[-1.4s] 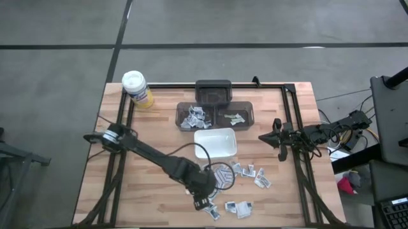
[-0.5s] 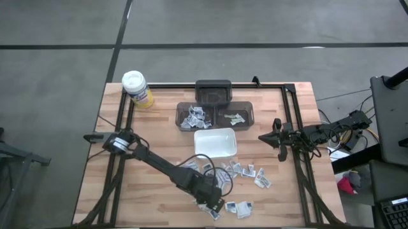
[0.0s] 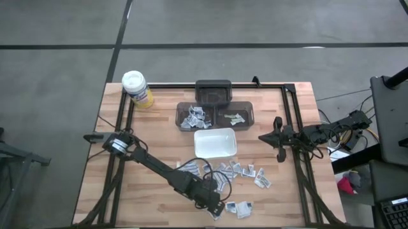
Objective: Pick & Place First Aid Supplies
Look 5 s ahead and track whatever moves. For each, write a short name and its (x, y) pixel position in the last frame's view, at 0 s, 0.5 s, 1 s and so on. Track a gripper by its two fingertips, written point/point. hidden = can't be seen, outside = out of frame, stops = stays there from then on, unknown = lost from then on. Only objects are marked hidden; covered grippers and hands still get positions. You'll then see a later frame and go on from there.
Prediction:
robot's left gripper: (210, 204)/(216, 208) (212, 207)/(218, 211) (209, 206)/(215, 210) (209, 204)/(211, 205) (212, 205)/(212, 205) (219, 200)/(219, 200) (223, 175)/(223, 175) (219, 144)/(219, 144) (202, 121)/(202, 121) (197, 103)/(197, 103) (195, 103)/(195, 103)

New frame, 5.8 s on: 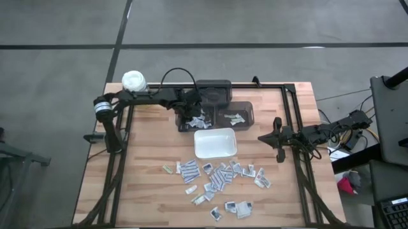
robot's left gripper: (191, 119)/(191, 119) (190, 121)/(190, 121) (190, 120)/(190, 122) (188, 111)/(189, 118) (192, 115)/(196, 121) (206, 143)/(209, 151) (211, 157)/(214, 166) (209, 160)/(212, 169) (196, 156)/(198, 165) (179, 154)/(179, 163) (169, 153)/(168, 162)
robot's right gripper: (258, 138)/(258, 138) (258, 138)/(258, 138) (258, 138)/(258, 138) (258, 138)/(258, 138) (258, 138)/(258, 138) (258, 140)/(258, 140) (263, 151)/(263, 150) (261, 163)/(261, 163) (250, 183)/(250, 183) (235, 200)/(235, 200) (230, 208)/(230, 208)

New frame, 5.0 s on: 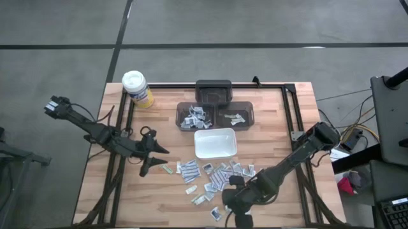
robot's left gripper: (169, 153)/(168, 162) (162, 152)/(161, 160) (159, 150)/(157, 158) stops
robot's right gripper: (230, 208)/(230, 208) (230, 211)/(230, 211) (231, 207)/(231, 202) (232, 206)/(233, 201) (231, 207)/(233, 200) (231, 206)/(234, 201) (233, 203)/(234, 201) (234, 201)/(234, 201) (235, 193)/(235, 193) (240, 187)/(240, 187) (240, 187)/(240, 187)

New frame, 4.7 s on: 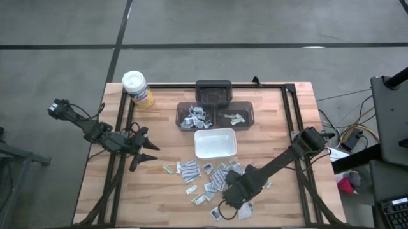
robot's left gripper: (159, 150)/(157, 158) (159, 150)/(157, 158) (159, 150)/(157, 158) (159, 150)/(157, 158) (159, 150)/(157, 158) (159, 150)/(157, 158) (159, 150)/(158, 158) (159, 150)/(158, 158) (159, 150)/(158, 158) (159, 150)/(158, 158) (160, 141)/(160, 149)
robot's right gripper: (240, 187)/(240, 187) (240, 187)/(240, 187) (233, 196)/(234, 192) (235, 195)/(237, 190) (234, 196)/(235, 191) (235, 195)/(235, 192) (235, 198)/(235, 198) (224, 209)/(224, 209) (193, 178)/(193, 178) (186, 119)/(186, 119) (198, 107)/(198, 107)

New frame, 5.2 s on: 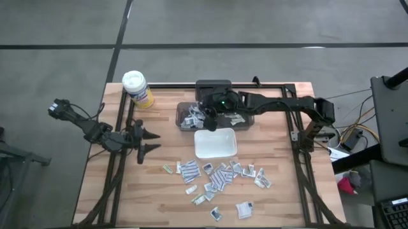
robot's right gripper: (199, 108)/(199, 108) (198, 115)/(198, 115) (199, 120)/(199, 120) (202, 120)/(202, 119) (200, 118)/(200, 115) (209, 130)/(209, 127) (225, 165)/(225, 164) (241, 193)/(241, 192) (250, 203)/(251, 202) (254, 204)/(255, 199) (251, 205)/(252, 200)

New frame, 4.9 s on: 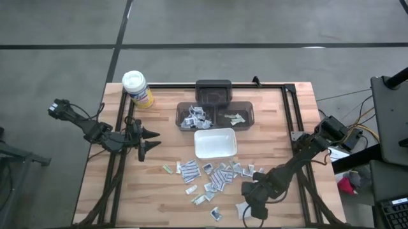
small blue-and-white packet: hidden hidden hidden hidden hidden hidden (235, 165) (220, 152) (210, 148) (206, 146) (206, 145)
robot's left gripper: (159, 135)/(161, 142) (159, 135)/(161, 142) (159, 135)/(161, 142) (159, 135)/(161, 142) (159, 135)/(161, 142) (160, 135)/(161, 142) (163, 135)/(164, 141) (174, 143)/(174, 150) (186, 147)/(186, 156) (200, 149)/(202, 159) (202, 143)/(205, 152)
robot's right gripper: (252, 204)/(253, 199) (250, 207)/(250, 201) (250, 205)/(251, 201) (252, 200)/(252, 200) (261, 191)/(261, 191) (261, 184)/(261, 184) (243, 162)/(243, 162) (224, 147)/(224, 147) (211, 144)/(211, 144) (211, 141)/(211, 140) (211, 140)/(211, 140)

